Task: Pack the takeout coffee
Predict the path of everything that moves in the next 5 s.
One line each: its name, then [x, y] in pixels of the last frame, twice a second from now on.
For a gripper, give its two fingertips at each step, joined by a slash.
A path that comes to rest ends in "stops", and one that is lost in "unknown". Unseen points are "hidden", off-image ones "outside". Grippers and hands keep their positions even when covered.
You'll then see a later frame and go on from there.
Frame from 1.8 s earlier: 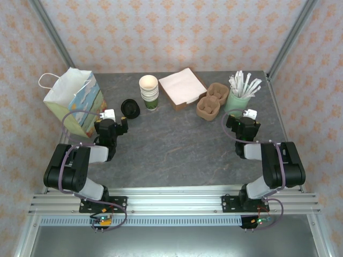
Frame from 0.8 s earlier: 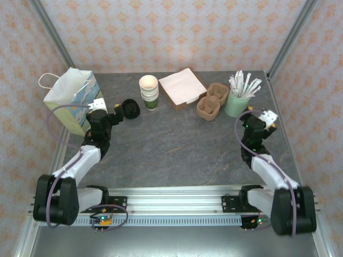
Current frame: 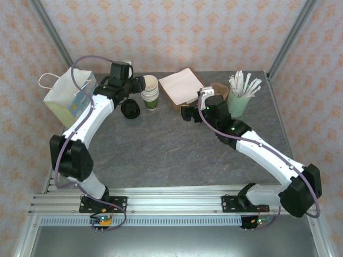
green paper cup: [150, 87] [150, 87] [150, 87] [149, 85] [148, 75] [164, 119] [172, 133] [177, 136] stops
robot's left gripper: [130, 83]/[141, 82] [136, 82]/[141, 81] [139, 84]/[141, 83] [140, 81]/[140, 81] [136, 70]/[137, 70] [156, 116]/[156, 116] [166, 128]/[167, 128] [163, 127]/[171, 129] [117, 109]/[127, 105] [116, 115]/[125, 112] [120, 107]/[126, 105]
robot's right gripper: [185, 106]/[205, 102] [183, 111]/[202, 107] [182, 112]/[202, 107] [182, 112]/[201, 108] [186, 113]/[206, 109] [203, 106]/[223, 105] [203, 107]/[224, 106] [202, 109]/[222, 107] [188, 113]/[207, 108] stops

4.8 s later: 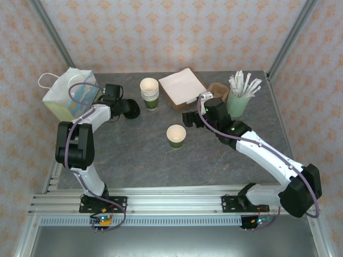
black cup lid: [130, 108] [131, 108] [131, 108] [131, 107] [131, 106] [130, 105] [129, 103] [129, 104] [130, 100] [135, 98] [146, 104]
robot's left gripper: [119, 109]/[125, 106] [121, 106]/[126, 104] [121, 108]/[126, 107] [122, 109]/[125, 108] [121, 109]/[125, 108] [121, 108]/[124, 108] [120, 106]/[122, 105] [121, 105]/[123, 105] [121, 104]/[123, 104] [127, 101]/[129, 100] [141, 106]/[143, 106]
robot's right gripper: [186, 114]/[206, 109] [186, 114]/[205, 109] [186, 115]/[205, 110] [186, 115]/[205, 110] [185, 115]/[205, 110] [185, 115]/[204, 111] [185, 116]/[204, 111] [184, 117]/[203, 112] [184, 117]/[203, 112] [172, 111]/[188, 107] [158, 109]/[164, 109]

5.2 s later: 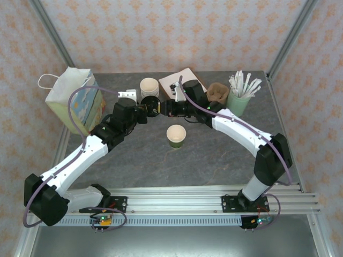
black cup lid: [151, 107] [166, 103] [176, 102] [179, 101] [175, 104] [172, 105] [172, 104] [178, 102] [192, 95] [185, 98] [182, 104]
robot's left gripper: [141, 106]/[143, 106] [144, 107]/[155, 108] [163, 106]/[171, 112] [162, 106]/[169, 111] [164, 105]/[170, 110] [167, 104]/[169, 105] [167, 104]/[170, 105] [167, 105]/[172, 107] [165, 102]/[174, 107] [170, 101]/[175, 109] [174, 100]/[178, 110]
robot's right gripper: [158, 109]/[161, 109] [176, 105]/[176, 105] [187, 103]/[187, 103] [188, 101]/[188, 101] [181, 108]/[181, 108] [179, 105]/[183, 103] [179, 103]/[184, 102] [179, 103]/[180, 103] [197, 94]/[197, 94] [187, 96]/[187, 96] [183, 102]/[183, 102]

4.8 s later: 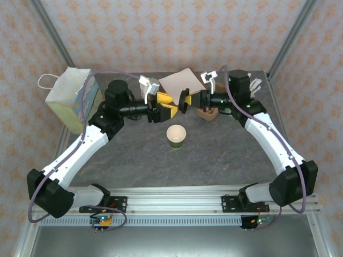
black cup lid: [184, 101] [180, 108] [181, 108] [181, 110] [181, 111] [179, 117] [177, 123] [175, 128] [175, 131] [175, 133] [175, 135]
robot's left gripper: [173, 99]/[177, 109] [177, 103]/[181, 114] [174, 103]/[177, 115] [178, 104]/[179, 115] [181, 106]/[181, 116] [181, 105]/[182, 113] [168, 109]/[177, 114] [170, 123]/[180, 130] [170, 128]/[178, 136] stops
robot's right gripper: [186, 99]/[186, 99] [181, 105]/[181, 105] [181, 106]/[181, 106] [180, 108]/[180, 108] [180, 109]/[180, 109] [179, 108]/[180, 106] [204, 96]/[212, 96] [219, 110]/[230, 111] [222, 112]/[233, 114] stops

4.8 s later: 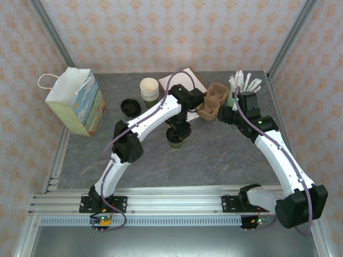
robot's left gripper: [173, 128]/[181, 137] [172, 129]/[180, 138] [171, 132]/[178, 141] [169, 134]/[176, 143] [170, 133]/[177, 142] [169, 132]/[177, 142] [170, 132]/[179, 143] [171, 131]/[181, 142] [171, 130]/[181, 141] [144, 110]/[158, 115] [103, 95]/[121, 94]
robot's right gripper: [222, 112]/[233, 113] [222, 112]/[233, 113] [222, 112]/[234, 114] [222, 112]/[234, 114] [222, 112]/[234, 114] [222, 112]/[233, 114] [221, 113]/[232, 115] [220, 114]/[231, 115] [218, 116]/[229, 116] [190, 130]/[203, 125] [173, 138]/[187, 130]

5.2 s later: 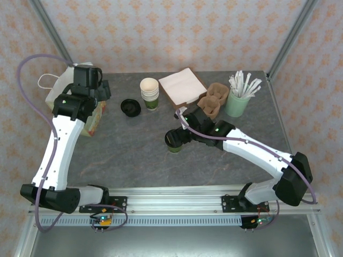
green paper cup: [174, 141] [174, 141] [174, 141] [174, 141] [176, 141] [175, 142] [174, 142] [174, 142] [156, 142] [146, 142] [145, 142]
black cup lid: [174, 138] [174, 138] [174, 138] [174, 138] [176, 138] [175, 139] [174, 139] [174, 139] [156, 139] [145, 139] [144, 139]
robot's left gripper: [82, 89]/[102, 86] [94, 93]/[112, 88] [143, 126]/[156, 125] [162, 139]/[173, 138] [165, 138]/[176, 138] [165, 134]/[176, 135] [141, 113]/[154, 111] [136, 113]/[149, 111] [126, 111]/[140, 108] [108, 101]/[124, 98] [58, 89]/[80, 83]
robot's right gripper: [171, 136]/[185, 127] [178, 129]/[194, 122] [189, 119]/[206, 115] [188, 126]/[204, 123] [188, 131]/[204, 128] [186, 134]/[202, 130] [178, 138]/[191, 138] [174, 136]/[183, 140] [158, 137]/[166, 141] [146, 135]/[158, 139] [164, 118]/[177, 120]

